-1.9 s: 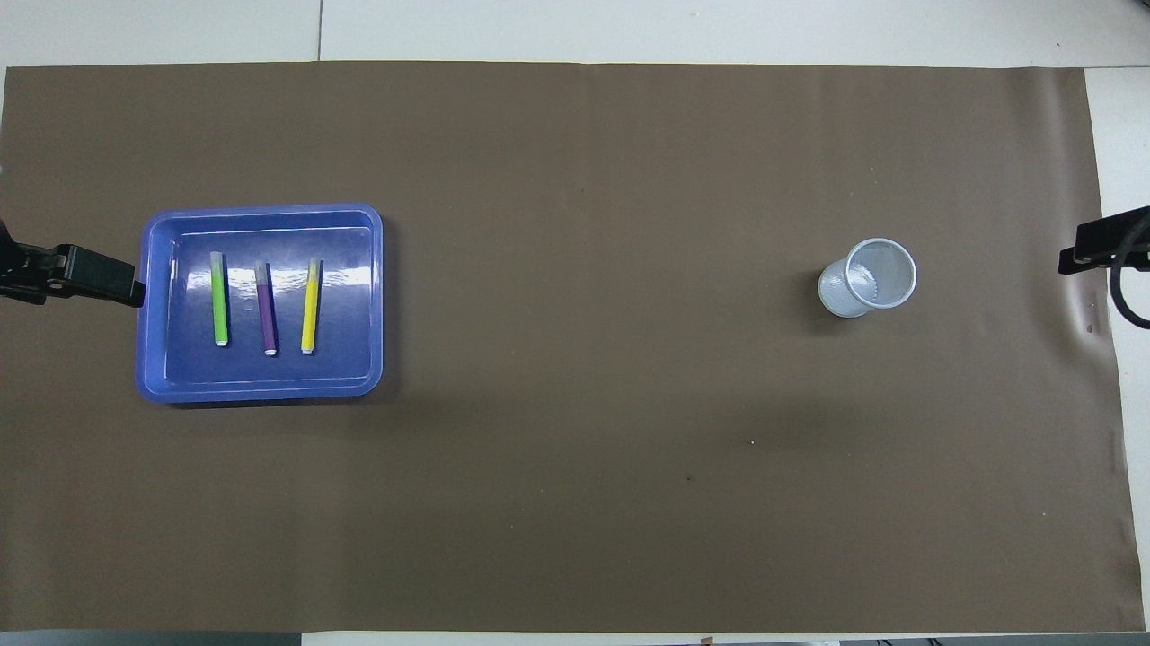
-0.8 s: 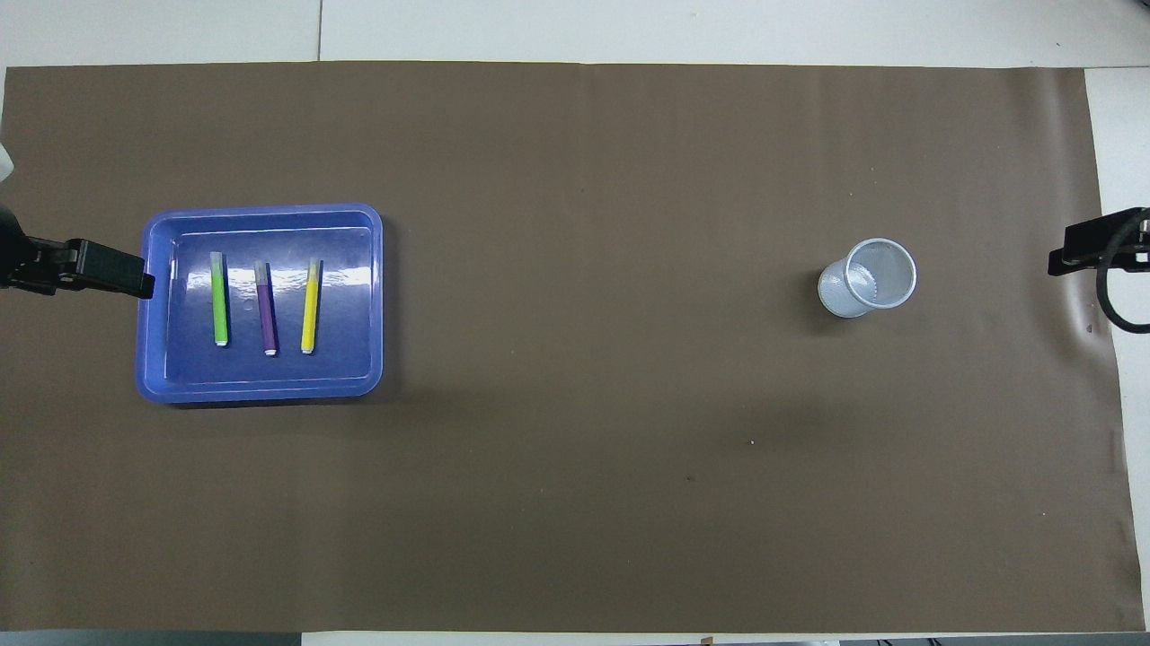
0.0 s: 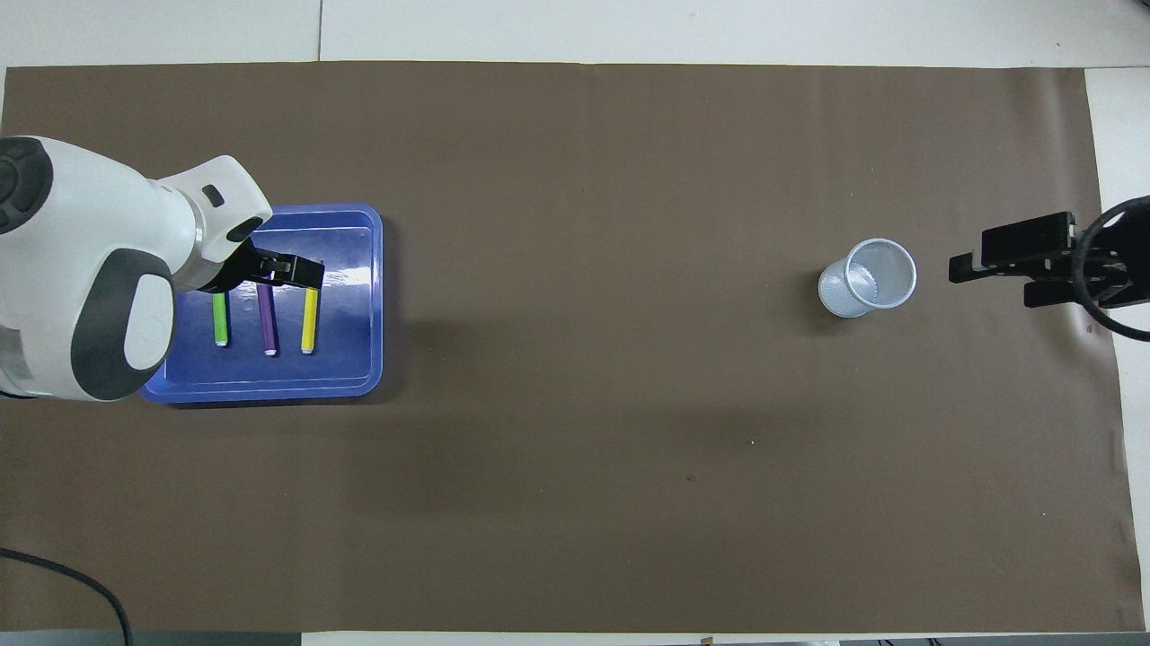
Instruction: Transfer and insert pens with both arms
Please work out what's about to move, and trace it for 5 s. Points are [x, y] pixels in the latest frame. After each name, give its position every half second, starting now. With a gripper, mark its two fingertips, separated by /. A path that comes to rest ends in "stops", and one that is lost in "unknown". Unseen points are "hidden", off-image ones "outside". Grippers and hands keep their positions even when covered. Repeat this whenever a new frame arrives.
yellow pen: [311, 305] [311, 305] [311, 305] [308, 305] [315, 281] [373, 259] [493, 253] [605, 273] [651, 292] [658, 288] [661, 285]
robot's left gripper: [313, 278]/[243, 269] [333, 289]/[270, 282] [336, 292]/[290, 285] [318, 284]/[307, 282] [309, 255]/[296, 255] [360, 227]/[349, 233] [485, 219]/[477, 231] [591, 250]/[586, 264] [626, 268]/[621, 283] stops
robot's right gripper: [1020, 296]/[953, 272] [925, 307]/[870, 281] [850, 317]/[812, 277] [804, 314]/[775, 264] [769, 312]/[739, 259] [756, 307]/[728, 253] [697, 309]/[676, 253] [687, 308]/[663, 261] [684, 306]/[662, 266] [681, 312]/[661, 276] [688, 306]/[673, 275]

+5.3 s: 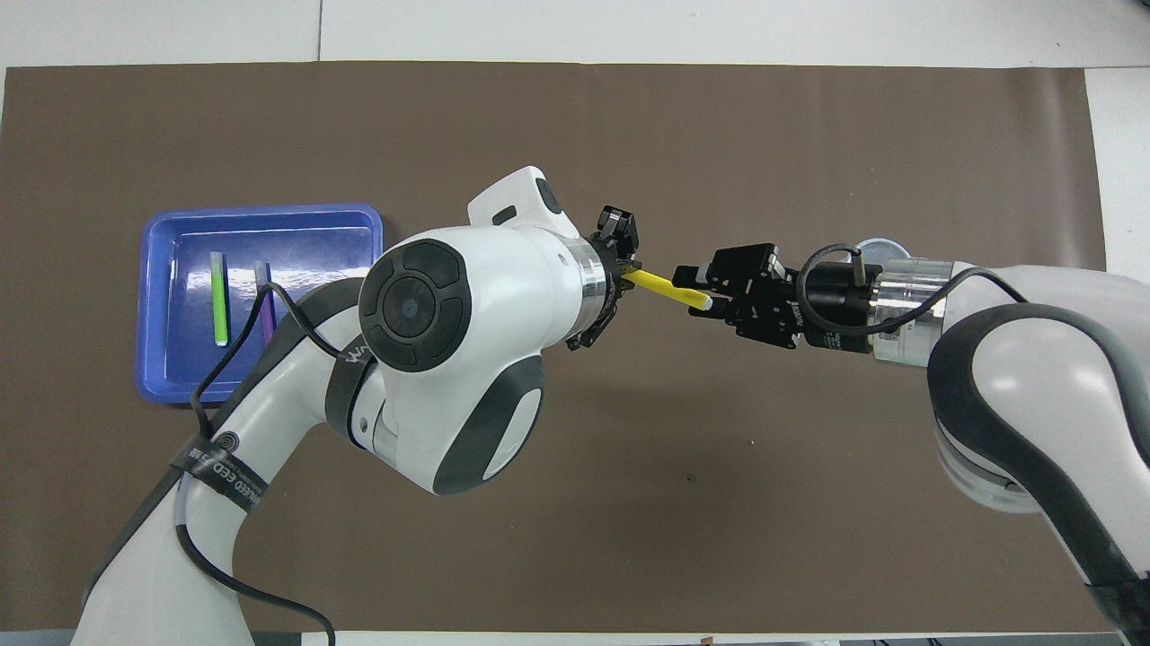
yellow pen: [659, 285] [659, 284] [720, 286] [843, 276] [918, 262] [903, 277] [890, 286] stops
robot's left gripper: [632, 262]/[627, 276] [630, 260]/[626, 274] [629, 252]/[612, 292] [559, 230]/[503, 284] [431, 229]/[366, 255] [305, 250]/[239, 255] [285, 271]/[220, 272] [287, 297]/[248, 298] [269, 298]/[260, 298] [267, 297]/[258, 298] [287, 301]/[237, 302]
robot's right gripper: [687, 306]/[673, 277] [681, 300]/[676, 289] [690, 305]/[684, 296] [885, 290]/[874, 289] [969, 255]/[955, 260] [932, 283]/[919, 287] [902, 289]/[890, 294] [936, 260]/[883, 281] [874, 263]/[821, 251] [778, 267]/[725, 228] [764, 269]/[710, 228]

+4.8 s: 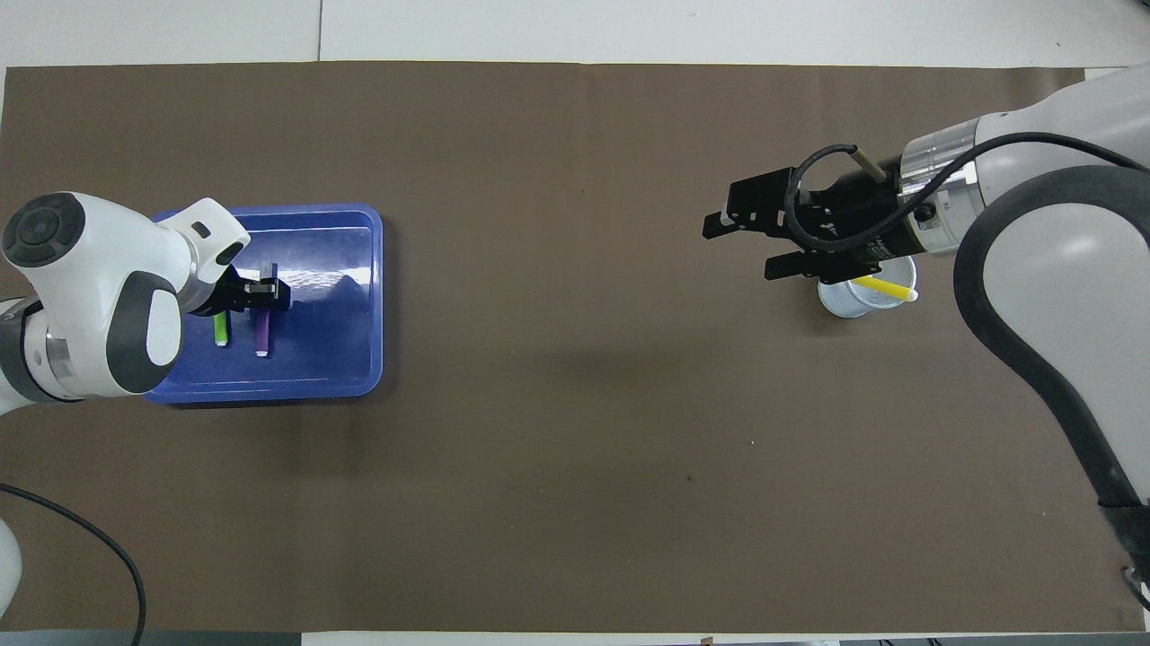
purple pen: [264, 310] [266, 310] [266, 307] [299, 268] [425, 247] [558, 240] [616, 268] [632, 280] [631, 277] [631, 276] [627, 268]
robot's left gripper: [282, 301]/[243, 302] [276, 304]/[255, 304] [272, 301]/[261, 302] [290, 263]/[278, 266] [424, 232]/[415, 242] [555, 226]/[551, 239] [609, 253]/[605, 266] [624, 266]/[620, 279] [620, 260]/[616, 274] [620, 260]/[615, 274] [591, 220]/[557, 286]
robot's right gripper: [762, 268]/[708, 228] [764, 270]/[710, 229] [763, 272]/[710, 231] [739, 277]/[689, 234] [693, 283]/[662, 226] [653, 301]/[626, 246] [656, 304]/[629, 257] [657, 297]/[635, 256] [647, 289]/[639, 277] stops

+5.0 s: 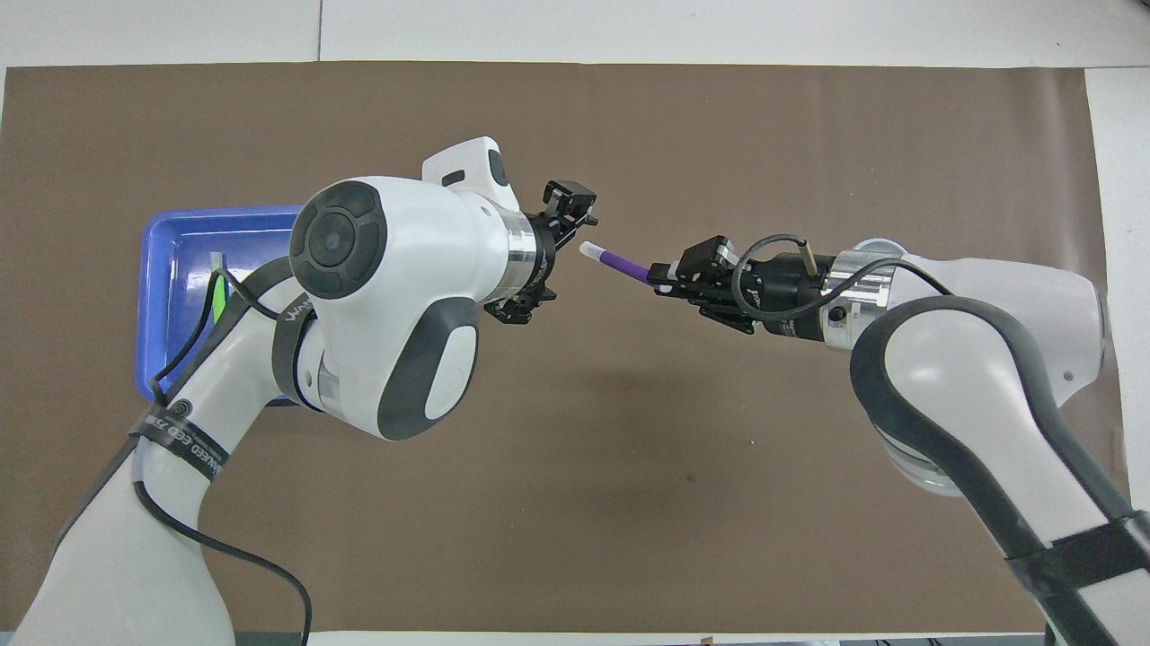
purple pen: [627, 267] [803, 289] [912, 271] [898, 279] [883, 280] hidden hidden hidden hidden hidden hidden
green pen: [219, 298] hidden [219, 298] [219, 298] [219, 298] [219, 298] [221, 298] [228, 285] [344, 266] [492, 263] [593, 291]
robot's left gripper: [586, 218]/[550, 286] [464, 200]/[411, 248] [345, 237]/[285, 256] [259, 256]/[196, 260] [244, 286]/[183, 287] [246, 297]/[187, 301] [228, 296]/[215, 298] [230, 283]/[218, 285] [353, 258]/[342, 266] [503, 252]/[496, 265] [598, 280]/[592, 294]
robot's right gripper: [655, 284]/[649, 275] [838, 295]/[827, 291] [947, 270]/[933, 275] [922, 281]/[909, 286] [953, 274]/[892, 292] [874, 327]/[812, 305] [733, 307]/[685, 254] [697, 311]/[651, 256] [694, 312]/[648, 257] [695, 312]/[648, 257] [693, 316]/[649, 267]

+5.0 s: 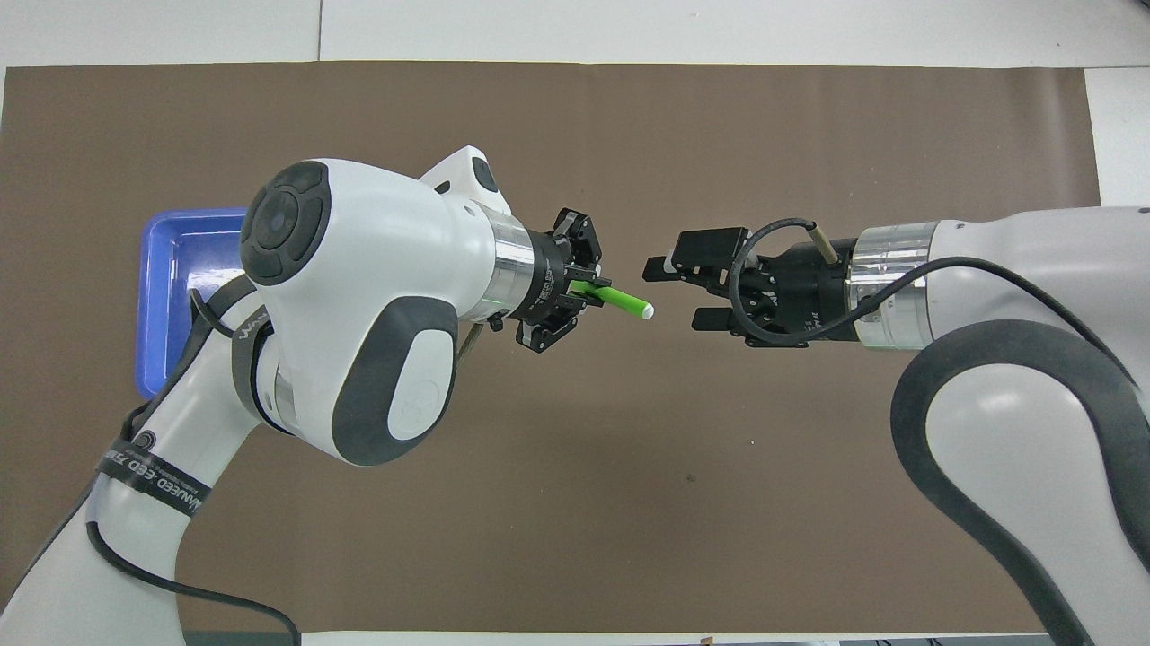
green pen: [598, 293] [636, 287] [654, 284] [656, 287] [656, 287] [657, 287] [713, 303] [866, 308] [916, 283] [900, 277] [886, 257]
robot's left gripper: [601, 280]/[595, 294] [636, 273]/[632, 288] [655, 271]/[652, 286] [654, 273]/[651, 289] [654, 273]/[651, 289] [652, 273]/[649, 288] [643, 243]/[620, 312] [521, 234]/[468, 292] [362, 246]/[297, 280] [239, 254]/[164, 273] [166, 259]/[78, 271]
robot's right gripper: [692, 316]/[649, 269] [699, 317]/[672, 284] [688, 310]/[674, 292] [697, 305]/[683, 287] [697, 304]/[684, 288] [693, 302]/[686, 294] [727, 316]/[720, 310] [921, 309]/[909, 311] [961, 282]/[946, 287] [933, 277]/[920, 282] [980, 261]/[917, 280]

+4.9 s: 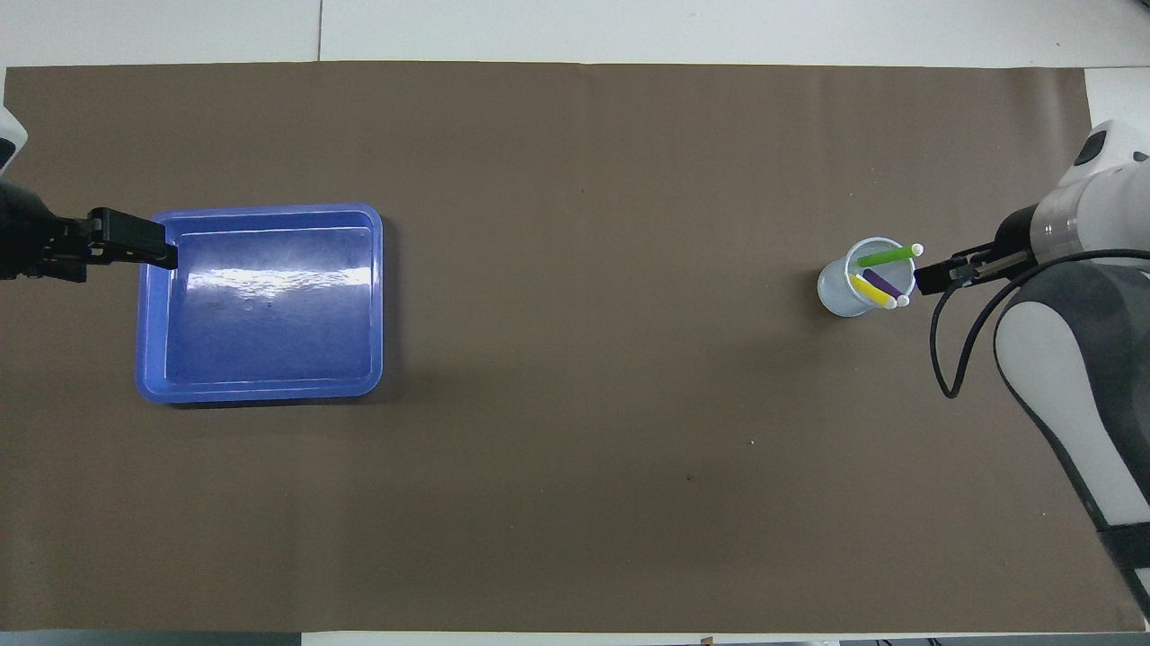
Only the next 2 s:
robot's left gripper: [169, 257]/[83, 270] [150, 284]/[58, 289] [148, 303]/[55, 305] [141, 301]/[46, 302] [142, 299]/[46, 299]
robot's right gripper: [972, 263]/[915, 281] [1097, 269]/[1008, 291] outside/[1073, 330] outside/[1068, 313] outside/[1067, 301]

